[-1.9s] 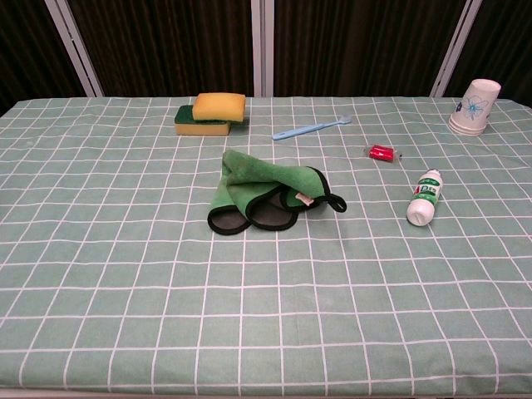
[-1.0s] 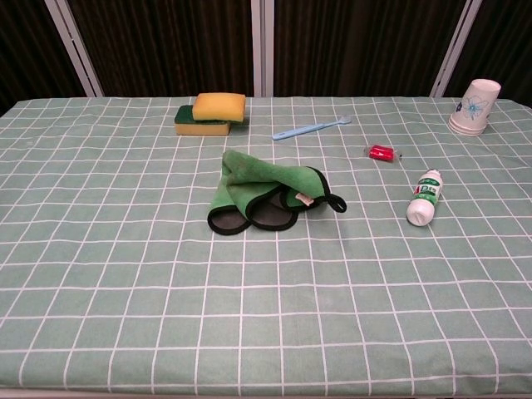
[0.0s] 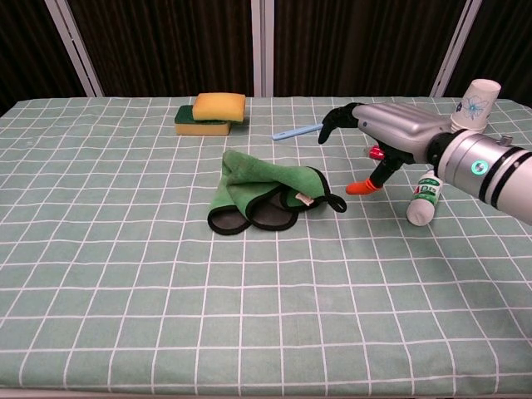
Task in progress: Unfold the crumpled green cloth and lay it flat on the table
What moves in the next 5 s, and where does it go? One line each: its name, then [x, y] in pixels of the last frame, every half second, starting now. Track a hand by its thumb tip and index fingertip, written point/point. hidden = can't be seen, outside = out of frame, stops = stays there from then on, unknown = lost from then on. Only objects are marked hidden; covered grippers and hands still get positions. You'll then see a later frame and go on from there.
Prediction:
green cloth with black trim: [266, 191] [263, 190] [262, 191] [262, 189] [262, 166] [268, 121] [253, 104] [214, 115] [190, 99] [191, 83] [184, 93]
left robot hand: outside outside outside outside outside [36, 118]/[35, 60] [101, 131]/[105, 82] [123, 164]/[130, 126] [157, 164]/[159, 133] [172, 160]/[170, 136] [169, 160]/[169, 143]
right robot hand: [347, 190]/[320, 142] [303, 184]/[277, 144] [279, 183]/[251, 150] [262, 172]/[238, 147] [264, 113]/[249, 93] [279, 20]/[264, 2] [233, 23]/[218, 10] [173, 45]/[152, 35] [151, 28]/[130, 16] [161, 0]/[142, 0] [149, 16]/[131, 6]

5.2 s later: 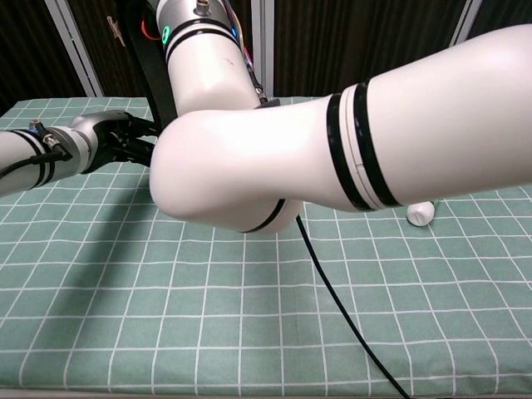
green cloth with black trim: [181, 98] [187, 96] [194, 99] [193, 98] [186, 91] [191, 75] [195, 156] [188, 198] [191, 223] [196, 238] [199, 242]
left robot hand: [168, 160]/[169, 146] [164, 160]/[165, 149] [140, 129]/[141, 117] [104, 91]/[106, 77] [79, 55]/[81, 39] [87, 43]/[84, 29] [93, 155]/[84, 142] [89, 224]/[80, 212] [87, 261]/[107, 225] [81, 258]/[123, 193] [40, 217]/[63, 156]
right robot hand: [144, 23]/[125, 8] [165, 23]/[147, 5] [214, 11]/[195, 1] [249, 13]/[228, 1] [265, 15]/[243, 3] [268, 28]/[249, 11] [278, 130]/[260, 116] [274, 194]/[256, 182] [278, 234]/[261, 224] [296, 270]/[260, 224] [366, 250]/[316, 160]

